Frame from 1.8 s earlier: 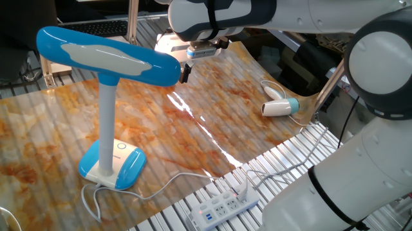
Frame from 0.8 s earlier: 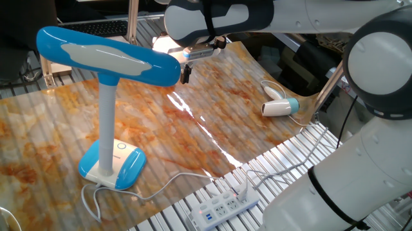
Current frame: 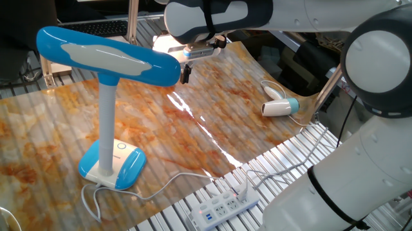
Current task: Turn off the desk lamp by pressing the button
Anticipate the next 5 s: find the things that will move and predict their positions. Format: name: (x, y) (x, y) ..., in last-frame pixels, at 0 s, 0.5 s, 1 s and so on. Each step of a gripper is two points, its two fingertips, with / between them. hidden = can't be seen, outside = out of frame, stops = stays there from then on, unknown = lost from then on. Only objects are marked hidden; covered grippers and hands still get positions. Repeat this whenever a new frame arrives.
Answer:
gripper: (184, 82)/(184, 82) (184, 83)/(184, 83) (184, 83)/(184, 83) (185, 83)/(185, 83) (188, 84)/(188, 84) (189, 85)/(189, 85) (193, 90)/(193, 90) (197, 100)/(197, 100) (199, 105)/(199, 105) (199, 107)/(199, 107) (201, 109)/(201, 109)

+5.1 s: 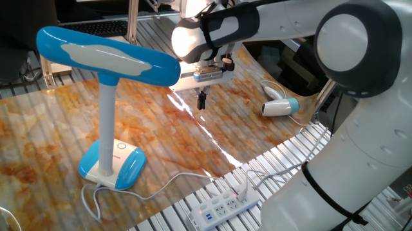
gripper: (201, 109)/(201, 109) (200, 110)/(200, 110) (197, 114)/(197, 114) (190, 125)/(190, 125) (188, 128)/(188, 128) (179, 135)/(179, 135) stops

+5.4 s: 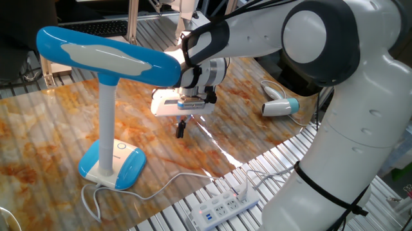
gripper: (179, 138)/(179, 138) (166, 142)/(166, 142) (164, 143)/(164, 143) (156, 144)/(156, 144) stops

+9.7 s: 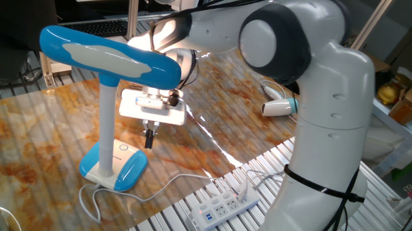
gripper: (149, 149)/(149, 149) (144, 150)/(144, 150) (142, 151)/(142, 151) (135, 151)/(135, 151) (135, 147)/(135, 147) (131, 145)/(131, 145) (128, 149)/(128, 149) (127, 148)/(127, 148) stops

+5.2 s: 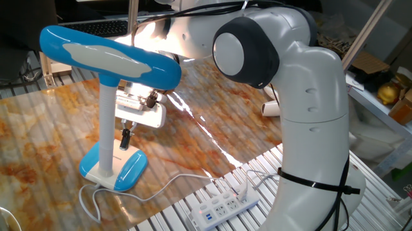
gripper: (124, 148)/(124, 148) (124, 148)/(124, 148) (123, 148)/(123, 148) (125, 146)/(125, 146) (126, 143)/(126, 143) (128, 141)/(128, 141) (128, 142)/(128, 142) (142, 134)/(142, 134) (150, 127)/(150, 127) (155, 126)/(155, 126) (156, 126)/(156, 126)

